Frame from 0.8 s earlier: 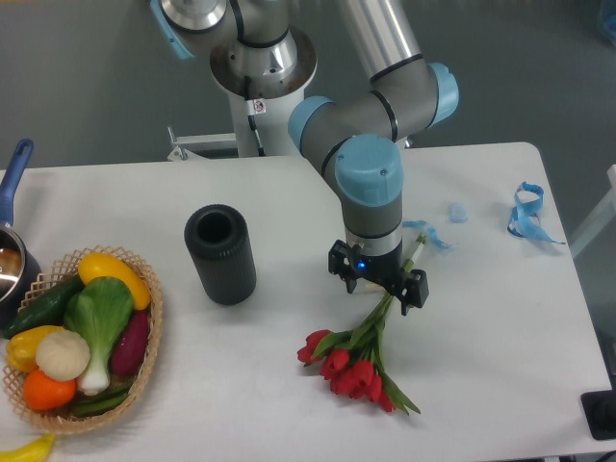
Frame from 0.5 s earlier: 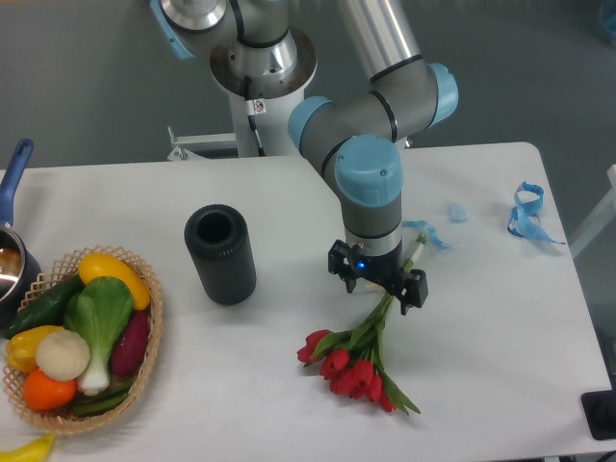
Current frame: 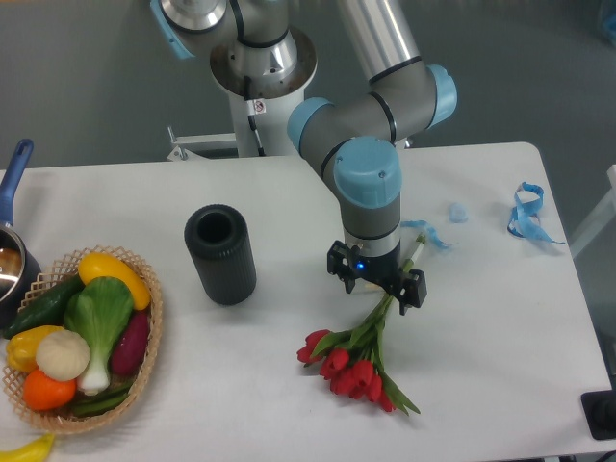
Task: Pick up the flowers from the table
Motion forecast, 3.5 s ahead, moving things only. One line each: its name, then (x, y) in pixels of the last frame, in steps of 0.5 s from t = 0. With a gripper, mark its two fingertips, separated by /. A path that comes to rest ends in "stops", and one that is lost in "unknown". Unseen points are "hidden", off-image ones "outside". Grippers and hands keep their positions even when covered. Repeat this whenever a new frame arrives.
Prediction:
red tulip bouquet: (364, 346) (364, 346) (364, 346) (364, 346) (360, 341) (359, 331) (372, 321) (387, 319)
gripper: (403, 308)/(354, 289) (399, 307)/(350, 287) (394, 317)/(349, 295) (393, 322)/(349, 300) (383, 324)/(357, 310) (374, 316)/(373, 316) (391, 303)/(389, 302) (408, 295)/(406, 294)

